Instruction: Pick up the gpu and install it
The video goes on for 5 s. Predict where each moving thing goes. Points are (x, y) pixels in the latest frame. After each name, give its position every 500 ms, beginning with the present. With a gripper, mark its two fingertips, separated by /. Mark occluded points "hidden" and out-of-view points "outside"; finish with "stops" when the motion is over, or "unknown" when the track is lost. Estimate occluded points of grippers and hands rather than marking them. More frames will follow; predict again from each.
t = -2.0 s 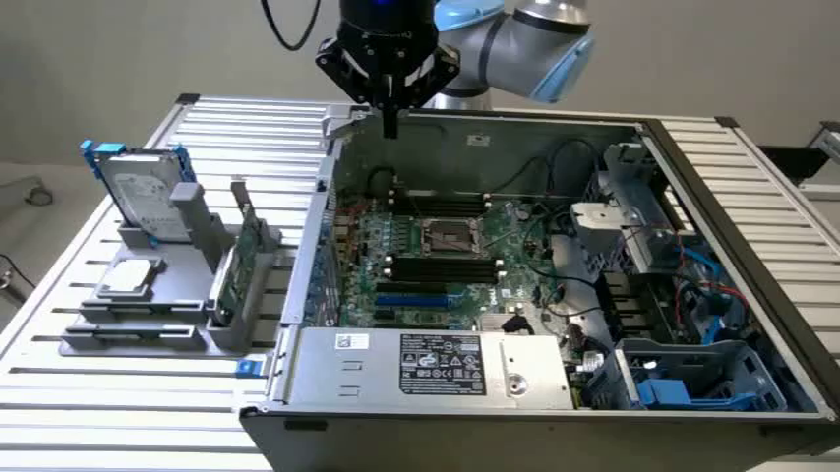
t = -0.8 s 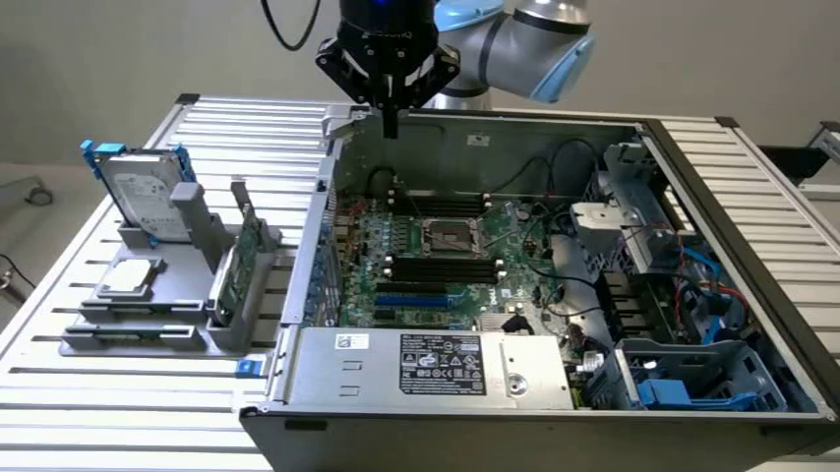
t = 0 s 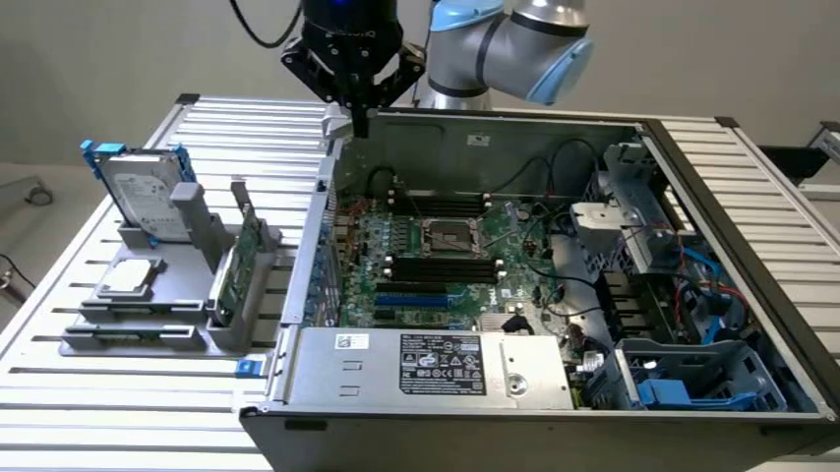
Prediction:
gripper: (359, 131)/(358, 131) (336, 131)/(336, 131) (314, 131)/(313, 131) (292, 132)/(291, 132) (269, 133)/(269, 133) (247, 136)/(247, 136) (225, 139)/(225, 139) (212, 144)/(211, 144) stops

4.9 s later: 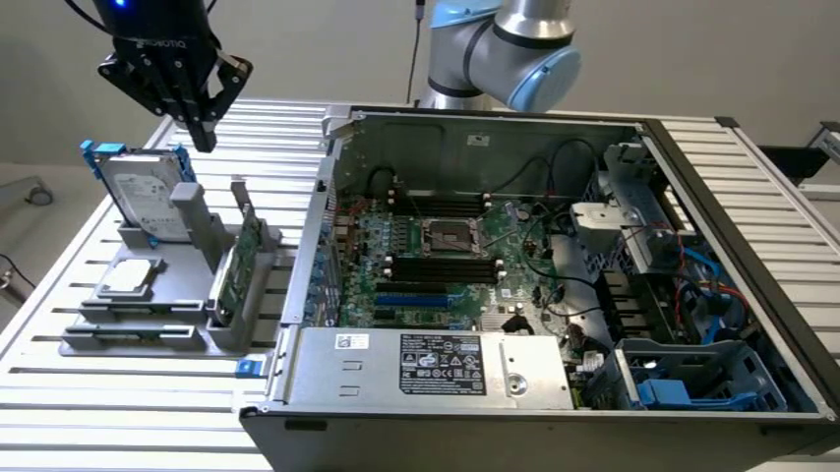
gripper: (207, 148)/(207, 148) (208, 148)/(207, 148) (217, 150)/(198, 149) (225, 157)/(193, 156) (226, 166)/(195, 164) (227, 175)/(196, 174) (228, 184)/(198, 183) (230, 193)/(199, 191) (231, 201)/(201, 200) (232, 210)/(202, 209) (232, 219)/(202, 219)

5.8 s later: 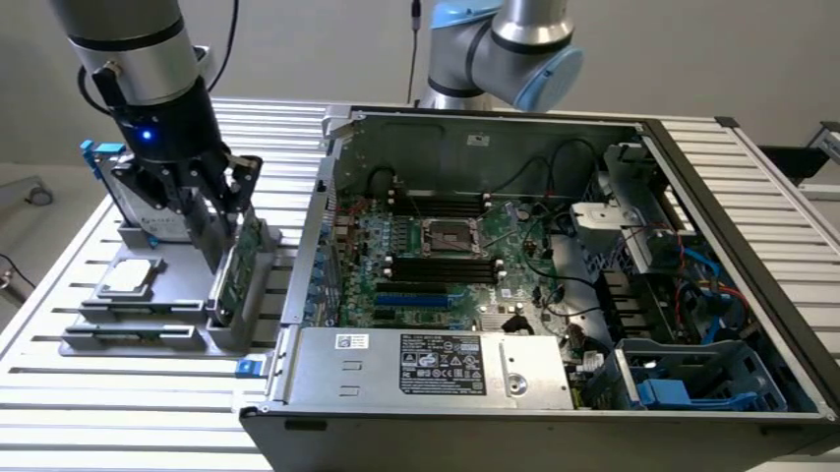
gripper: (232, 231)/(202, 230) (230, 236)/(201, 236) (234, 241)/(205, 241) (237, 245)/(208, 245) (240, 250)/(212, 251) (242, 255)/(214, 256) (243, 260)/(216, 260) stops

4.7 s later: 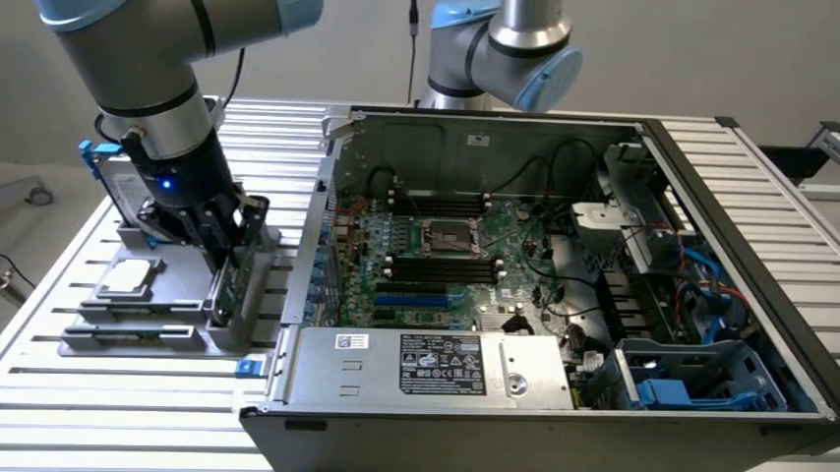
green graphics card: (234, 269) (229, 259) (223, 250) (218, 240) (213, 231) (213, 219) (217, 207) (228, 189) (241, 176) (255, 167) (273, 163)
gripper: (237, 262)/(223, 262) (235, 257)/(221, 258) (230, 246)/(215, 246) (225, 232)/(209, 232) (219, 218)/(203, 218) (215, 202)/(199, 203) (223, 186)/(206, 186) (235, 169)/(217, 169) (247, 151)/(229, 151) (261, 142)/(242, 142) (274, 136)/(256, 136)

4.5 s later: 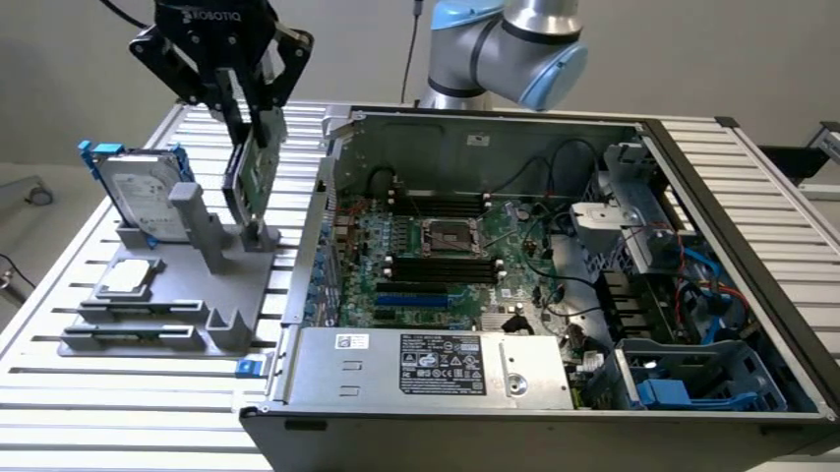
green graphics card: (255, 167) (273, 163) (290, 159) (313, 159) (336, 160) (361, 164) (388, 169) (402, 175) (413, 180) (423, 185) (431, 190)
gripper: (261, 142)/(242, 142) (274, 136)/(256, 136) (297, 134)/(278, 134) (322, 134)/(303, 134) (347, 134)/(328, 134) (372, 138)/(354, 138) (396, 144)/(378, 144) (412, 152)/(395, 151) (420, 157)/(403, 157) (426, 162)/(409, 162) (434, 167)/(417, 167)

